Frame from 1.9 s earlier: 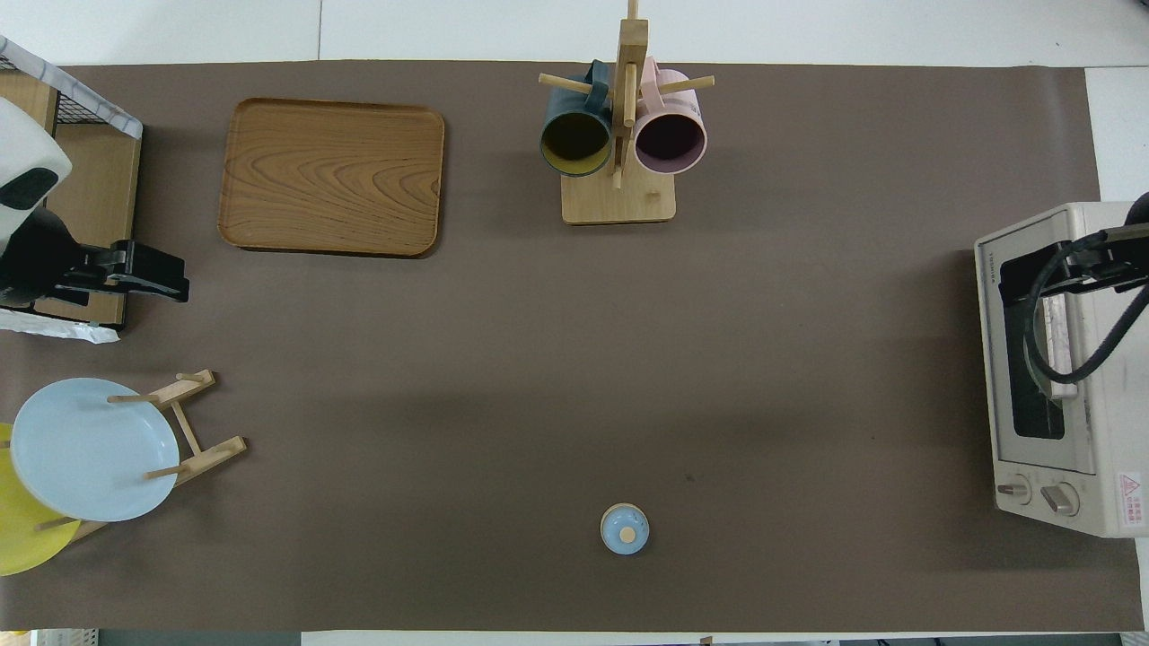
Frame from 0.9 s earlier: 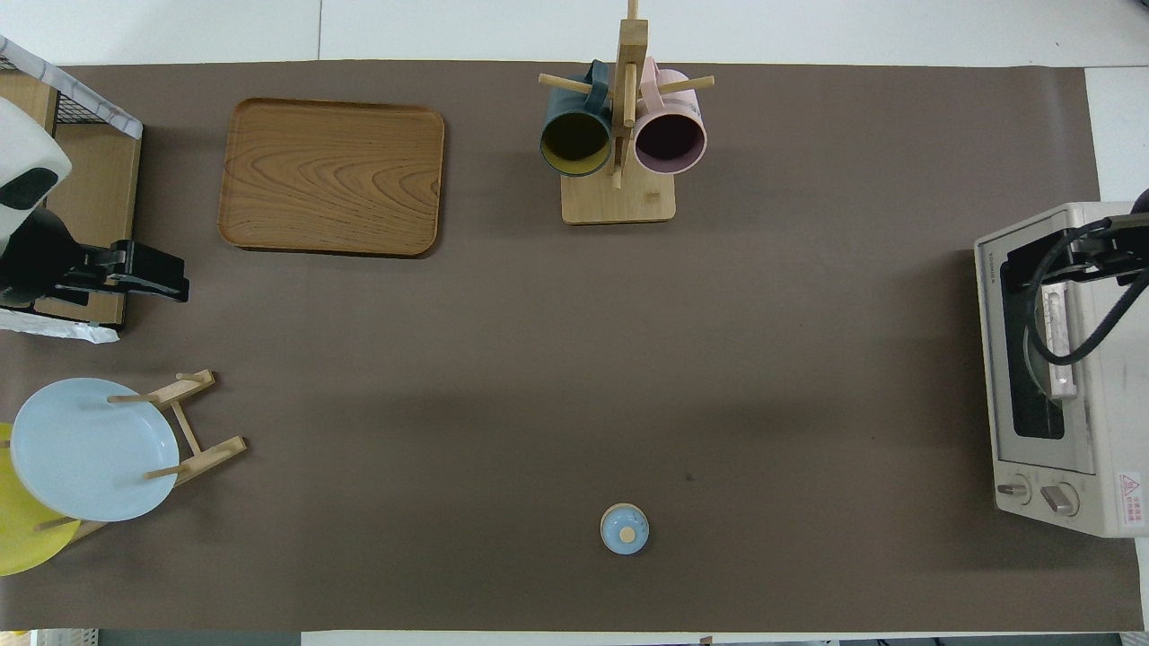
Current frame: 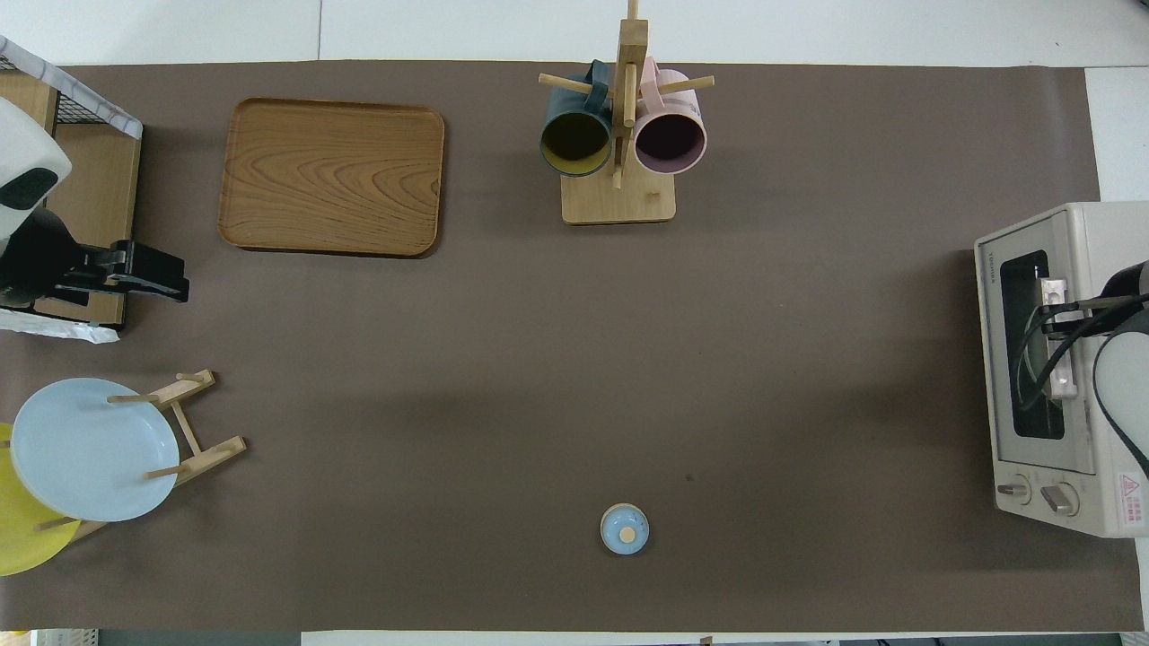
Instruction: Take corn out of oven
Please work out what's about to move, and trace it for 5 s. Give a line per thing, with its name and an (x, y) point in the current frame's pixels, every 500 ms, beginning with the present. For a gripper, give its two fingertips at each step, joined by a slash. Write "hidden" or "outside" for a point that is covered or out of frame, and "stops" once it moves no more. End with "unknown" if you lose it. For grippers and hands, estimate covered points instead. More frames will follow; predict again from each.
toaster oven door: (1036, 339) (1036, 339) (1022, 341) (974, 344) (937, 348) stops
robot's right gripper: (1058, 330)/(1057, 330) (1066, 333)/(1065, 333) (1043, 332)/(1042, 332) (946, 328)/(945, 328) (878, 325)/(878, 325) (861, 324)/(860, 325) (861, 324)/(860, 325) (859, 318)/(858, 318) (850, 296)/(849, 296) (861, 302)/(855, 301) (954, 329)/(904, 324)

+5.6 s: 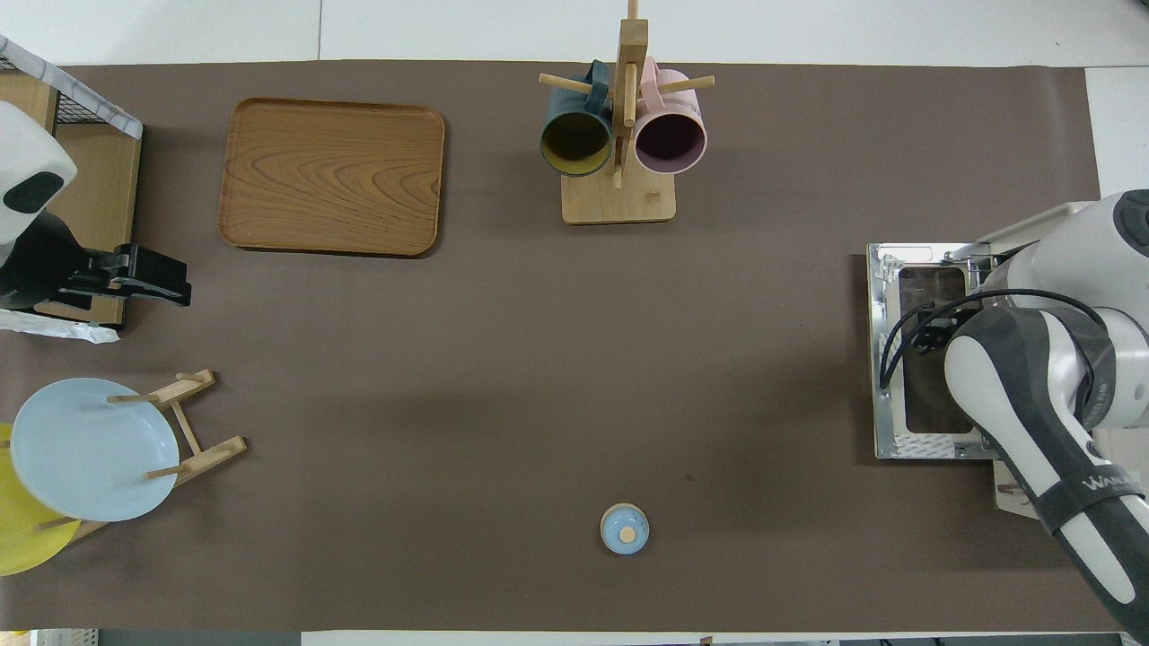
toaster oven door: (930, 350) (930, 350) (930, 350) (930, 350) (930, 350) (930, 350) (930, 350) (930, 350) (930, 350) (930, 350) (972, 345)
light green plate: hidden hidden hidden (743, 334) (633, 353) (606, 352) hidden (605, 352) stops
yellow corn cob: hidden hidden hidden (758, 334) (651, 358) (621, 359) hidden (609, 353) stops
robot's left gripper: (179, 292)/(84, 297) (179, 292)/(84, 297) (179, 292)/(84, 297) (178, 292)/(83, 297) (178, 287)/(83, 292) (179, 283)/(84, 289) (182, 280)/(88, 284) (310, 290)/(227, 282) (507, 321)/(438, 298) (620, 370)/(561, 341) (637, 365)/(580, 337)
robot's right gripper: (970, 349)/(924, 347) (953, 357)/(945, 357) (885, 319)/(883, 319) (742, 317)/(740, 317) (563, 349)/(561, 349) (548, 345)/(544, 344) (571, 337)/(538, 331) (735, 343)/(722, 341) (829, 377)/(819, 376) (868, 377)/(857, 376) (918, 375)/(905, 375)

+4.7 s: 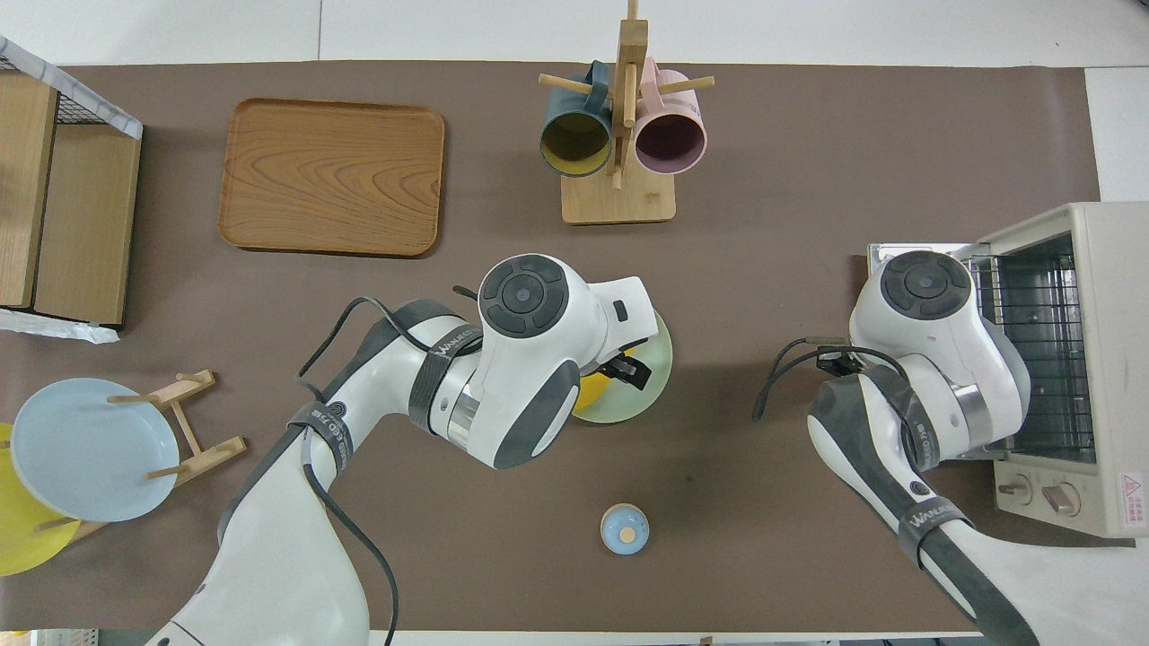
toaster oven door: (930, 350) (993, 342) (1029, 339) stops
yellow corn cob: (609, 353) (609, 353) (609, 353) (578, 333) (511, 290) (356, 207) (313, 156) stops
robot's left gripper: (627, 369)/(569, 340) (637, 366)/(581, 338) (641, 370)/(585, 343) (629, 360)/(596, 346) (528, 287)/(490, 280) (361, 199)/(325, 205) (327, 150)/(293, 157) (324, 154)/(290, 158) (321, 149)/(260, 155) (232, 150)/(158, 159) (133, 220)/(37, 228)
robot's right gripper: (870, 377)/(859, 376) (981, 373)/(965, 374) (1077, 361)/(1056, 363) (1100, 322)/(1035, 324) (1121, 310)/(1014, 316) (1108, 282)/(1000, 293) (1110, 281)/(1003, 292) (1110, 281)/(1003, 291) (1116, 281)/(1008, 291) (1127, 281)/(1018, 290) (1127, 280)/(1019, 291)

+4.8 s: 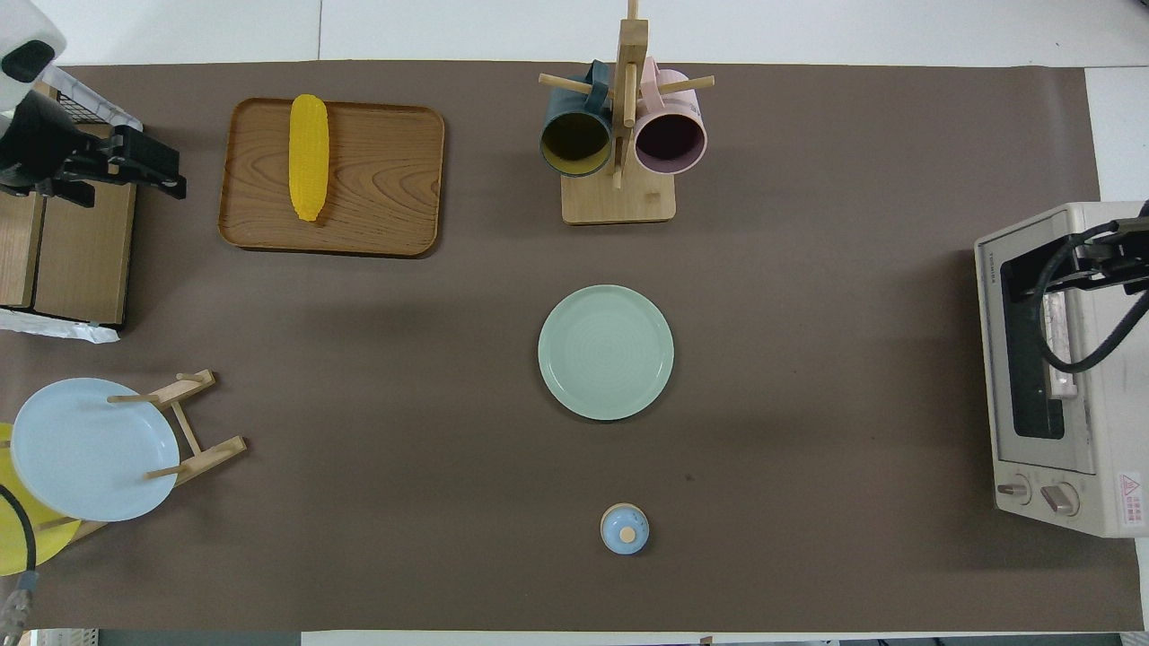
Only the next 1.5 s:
robot's left gripper: (174, 185)/(87, 194) (71, 282)/outside (96, 315)/outside (111, 291)/(12, 301)

